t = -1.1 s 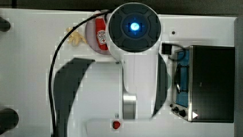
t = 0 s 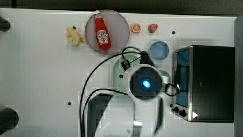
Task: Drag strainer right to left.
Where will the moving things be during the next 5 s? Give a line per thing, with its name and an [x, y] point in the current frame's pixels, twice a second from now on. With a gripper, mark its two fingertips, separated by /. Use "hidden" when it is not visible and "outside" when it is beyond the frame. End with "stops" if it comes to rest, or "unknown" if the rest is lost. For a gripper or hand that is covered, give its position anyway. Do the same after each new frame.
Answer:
green oval strainer: [129, 78] [129, 78] [128, 78] [125, 79] [120, 80] [114, 80] [104, 83] [95, 86] [84, 86] [74, 83] [63, 82]
gripper: [137, 88]/[126, 69] [125, 98]/[122, 83] [121, 86]/[120, 71] [117, 90]/[115, 75] [111, 89]/[109, 74] [103, 91]/[102, 75] [93, 93]/[93, 78] [81, 95]/[82, 79] [70, 93]/[70, 77] [60, 88]/[61, 72] [49, 88]/[50, 72]

